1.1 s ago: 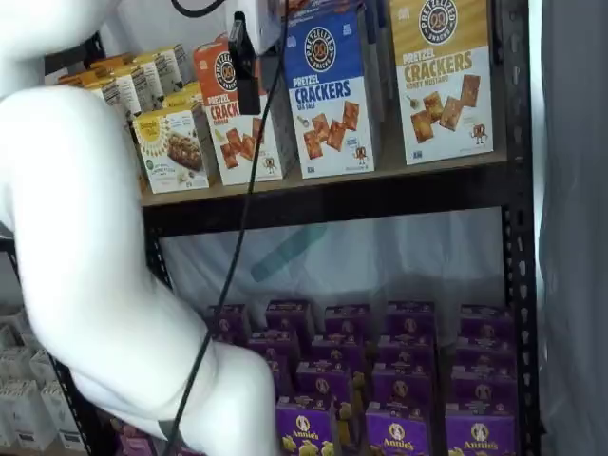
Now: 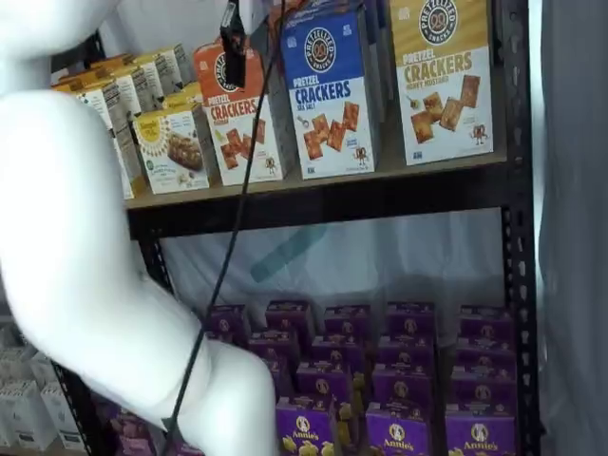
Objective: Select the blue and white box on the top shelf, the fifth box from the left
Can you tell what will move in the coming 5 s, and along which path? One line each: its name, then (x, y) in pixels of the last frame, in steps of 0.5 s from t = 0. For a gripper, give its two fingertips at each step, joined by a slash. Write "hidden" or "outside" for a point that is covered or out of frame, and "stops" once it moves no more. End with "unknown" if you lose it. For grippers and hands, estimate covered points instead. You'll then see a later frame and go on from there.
blue and white pretzel cracker box: (331, 94) (331, 94) (331, 94) (331, 94) (331, 94) (331, 94) (329, 95) (328, 95) (328, 96) (320, 100) (308, 107)
black two-finger gripper: (234, 85)/(241, 87) (240, 61)/(247, 64) (256, 43)/(262, 47) (281, 41)/(287, 44) (298, 49)/(304, 51) (307, 60)/(313, 59) (308, 70)/(314, 67) (307, 73)/(313, 70) (308, 73)/(313, 70) (300, 76)/(306, 73) (286, 80)/(293, 77)

